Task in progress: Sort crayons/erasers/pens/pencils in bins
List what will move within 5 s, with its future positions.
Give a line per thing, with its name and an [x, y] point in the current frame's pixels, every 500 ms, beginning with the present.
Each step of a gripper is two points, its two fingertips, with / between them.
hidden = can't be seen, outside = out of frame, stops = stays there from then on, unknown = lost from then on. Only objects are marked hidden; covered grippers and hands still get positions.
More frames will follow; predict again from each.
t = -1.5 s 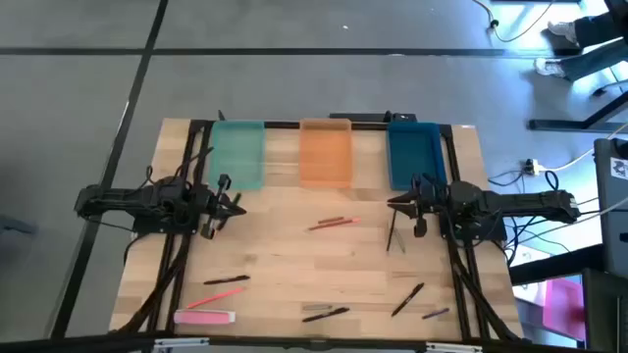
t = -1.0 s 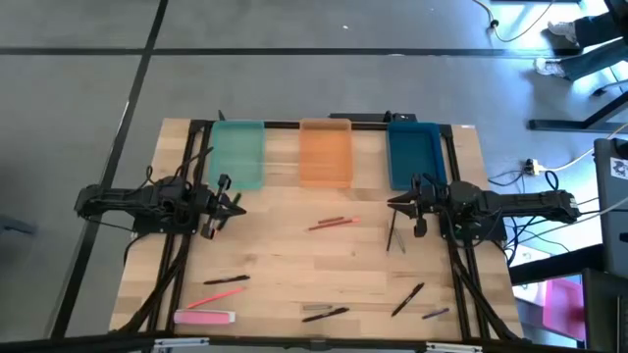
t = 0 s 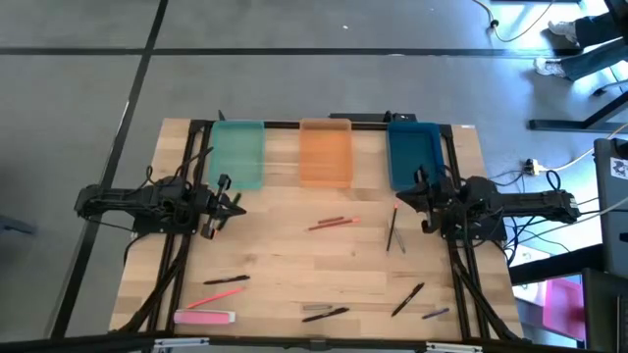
robot's left gripper: [246, 213]/[246, 213] [246, 213]/[246, 213] [246, 213]/[246, 213] [246, 213]/[246, 213] [243, 202]/[243, 202] [251, 199]/[251, 199] [255, 199]/[255, 199] [260, 199]/[260, 199] stops
robot's right gripper: [396, 195]/[396, 195] [406, 194]/[406, 194] [399, 205]/[399, 205] [398, 207]/[398, 207] [406, 211]/[406, 210] [407, 221]/[408, 220] [401, 231]/[407, 227] [400, 236]/[407, 232] [398, 238]/[404, 235] [396, 240]/[402, 237] [397, 239]/[399, 238]

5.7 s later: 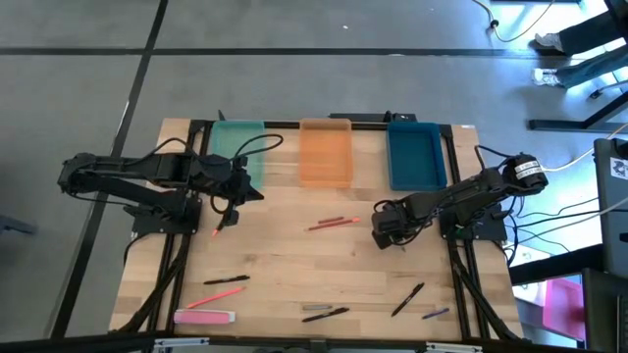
gray crayon: [400, 239] [398, 230] [395, 225] hidden [410, 152] [405, 153] [403, 158] hidden hidden hidden hidden
robot's left gripper: [263, 198]/[263, 198] [263, 198]/[263, 198] [263, 198]/[263, 198] [263, 198]/[263, 198] [263, 197]/[263, 197] [263, 197]/[263, 197] [263, 197]/[263, 197] [263, 197]/[263, 197] [263, 197]/[263, 197] [267, 196]/[267, 196] [271, 186]/[271, 186]
robot's right gripper: [396, 237]/[398, 236] [394, 231]/[396, 230] [390, 209]/[392, 208] [399, 163]/[402, 163] [409, 151]/[412, 151] [402, 154]/[405, 154] [398, 158]/[401, 157] [396, 157]/[399, 156] [395, 157]/[401, 156] [380, 161]/[384, 158] [367, 209]/[367, 202]

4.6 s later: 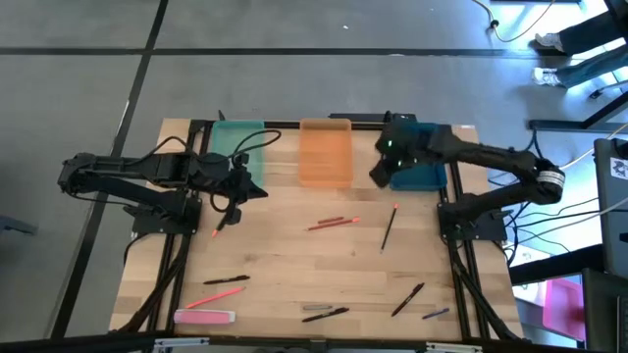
robot's left gripper: [268, 196]/[268, 196] [270, 179]/[270, 179] [271, 195]/[271, 195] [269, 196]/[269, 197] [266, 197]/[267, 203] [266, 202]/[266, 208] stops
robot's right gripper: [375, 171]/[379, 167] [365, 212]/[365, 206] [363, 221]/[363, 215] [364, 224]/[363, 217] [361, 230]/[361, 217] [355, 226]/[355, 214] [354, 226]/[354, 214] [355, 225]/[354, 217] stops

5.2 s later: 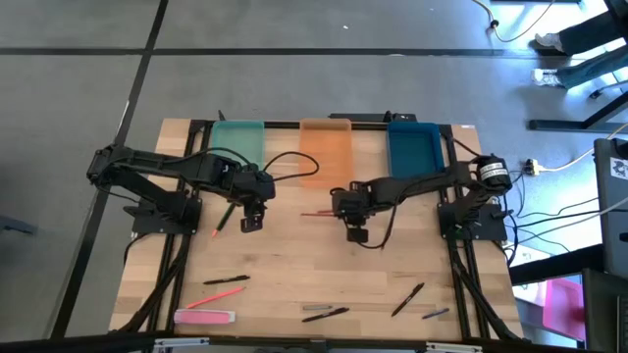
red pencil with eraser: [327, 215] [327, 191] [327, 167] [327, 149] [327, 152] stops
robot's left gripper: [265, 202]/[266, 208] [267, 202]/[267, 208] [267, 200]/[268, 206] [267, 200]/[268, 206] [267, 200]/[268, 206] [267, 200]/[268, 206] [259, 192]/[261, 198] [251, 198]/[254, 203] [241, 227]/[243, 232] [240, 266]/[239, 272] [243, 276]/[242, 282]
robot's right gripper: [348, 218]/[348, 215] [338, 185]/[340, 182] [338, 160]/[340, 158] [337, 165]/[339, 163] [335, 165]/[337, 164] [333, 165]/[338, 163] [332, 158]/[335, 154] [342, 195]/[342, 189] [347, 216]/[347, 209] [347, 220]/[347, 214] [343, 220]/[343, 214]

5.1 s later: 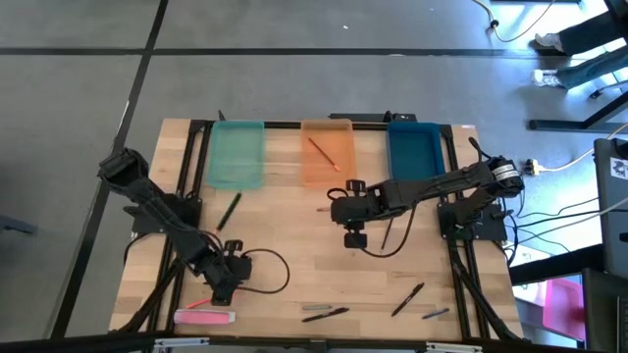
black pen: [227, 279] [227, 279] [227, 279] hidden hidden hidden hidden hidden hidden [242, 242] [241, 206]
robot's left gripper: [242, 277]/[241, 283] [243, 278]/[241, 284] [244, 276]/[243, 283] [242, 272]/[242, 278] [243, 272]/[242, 278] [242, 273]/[242, 275] [243, 275]/[243, 277] [246, 276]/[245, 278] [250, 271]/[249, 272] [258, 248]/[259, 249] [260, 200]/[260, 200]
robot's right gripper: [341, 220]/[341, 214] [338, 221]/[338, 214] [337, 220]/[338, 214] [337, 220]/[338, 214] [335, 224]/[335, 218] [335, 224]/[335, 218] [335, 224]/[335, 218] [335, 224]/[335, 218] [335, 224]/[335, 218] [335, 224]/[334, 218] [329, 208]/[329, 202]

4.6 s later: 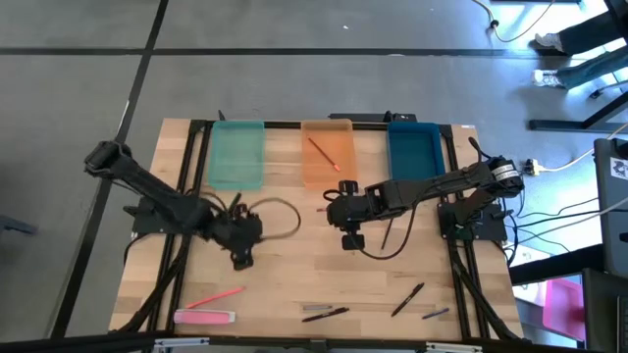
black pen: [242, 242] [241, 198] [239, 161] [233, 156] [230, 154] [233, 156] [236, 158] [239, 162] stops
robot's left gripper: [260, 239]/[260, 240] [259, 189]/[260, 190] [245, 141]/[246, 142] [235, 138]/[236, 138] [237, 141]/[238, 142] [241, 147]/[241, 147] [239, 146]/[243, 148] [243, 135]/[247, 138] [265, 164]/[268, 168] [270, 191]/[272, 195] [270, 193]/[272, 198]
robot's right gripper: [334, 221]/[334, 215] [326, 205]/[327, 198] [320, 202]/[321, 196] [320, 197]/[321, 191] [320, 197]/[321, 191] [320, 197]/[321, 191] [320, 197]/[321, 191] [325, 197]/[326, 191] [347, 204]/[350, 199] [376, 206]/[381, 203] [391, 206]/[397, 204]

